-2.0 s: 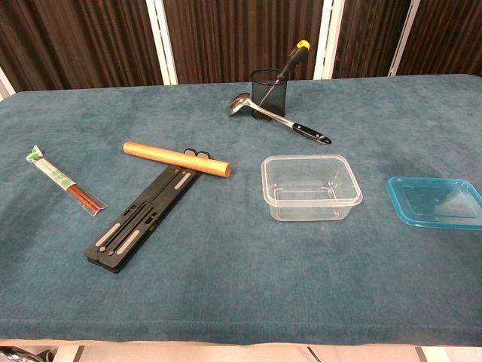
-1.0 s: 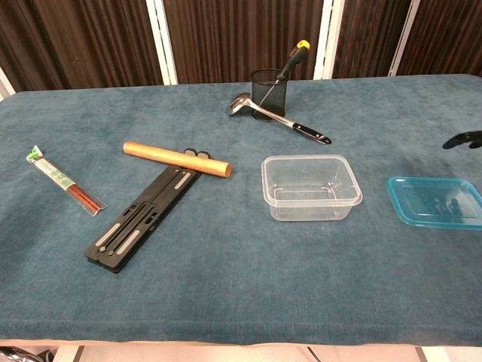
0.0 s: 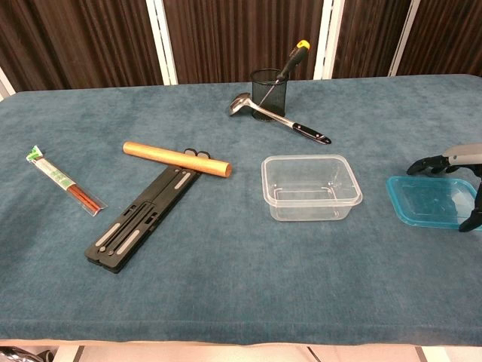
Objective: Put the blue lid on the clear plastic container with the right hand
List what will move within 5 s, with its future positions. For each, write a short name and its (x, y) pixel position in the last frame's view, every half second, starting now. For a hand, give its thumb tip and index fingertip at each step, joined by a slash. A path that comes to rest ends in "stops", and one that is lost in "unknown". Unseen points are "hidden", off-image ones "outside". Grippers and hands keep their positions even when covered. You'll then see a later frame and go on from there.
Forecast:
blue plastic lid: (438, 202) (437, 201) (435, 201) (431, 197) (424, 169) (382, 137) (330, 150) (319, 164) (317, 171) (313, 176) (311, 180)
five-fingered robot hand: (460, 229)/(407, 173) (459, 231)/(407, 173) (455, 230)/(405, 174) (451, 225)/(402, 169) (444, 199)/(397, 139) (404, 168)/(356, 105) (349, 180)/(305, 121) (336, 192)/(296, 136) (333, 199)/(294, 143) (330, 203)/(291, 148) (328, 207)/(289, 152)

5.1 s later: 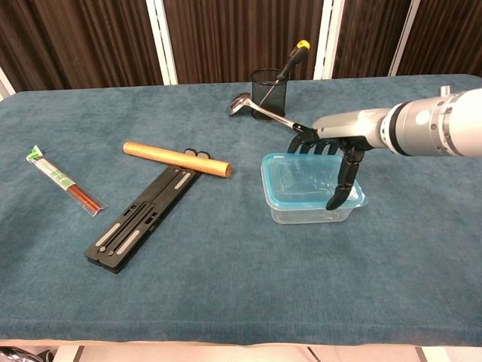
five-fingered robot hand: (328, 208)/(288, 153) (326, 211)/(288, 156) (326, 212)/(289, 157) (326, 213)/(289, 157) (327, 213)/(290, 156) (328, 213)/(290, 156) (332, 213)/(292, 152) (331, 207)/(289, 147) (327, 197)/(286, 141) (310, 188)/(280, 151) (296, 193)/(270, 158)

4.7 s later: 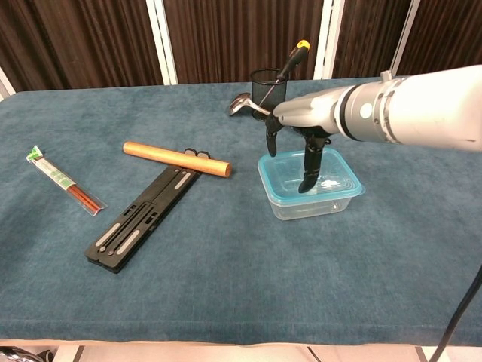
five-fingered robot hand: (300, 192)/(273, 156) (294, 195)/(267, 159) (291, 196)/(267, 161) (288, 193)/(267, 162) (288, 194)/(268, 164) (288, 195)/(268, 165) (289, 196)/(268, 166) (290, 197)/(270, 166) (290, 197)/(271, 166) (290, 198)/(272, 167) (294, 188)/(274, 155)

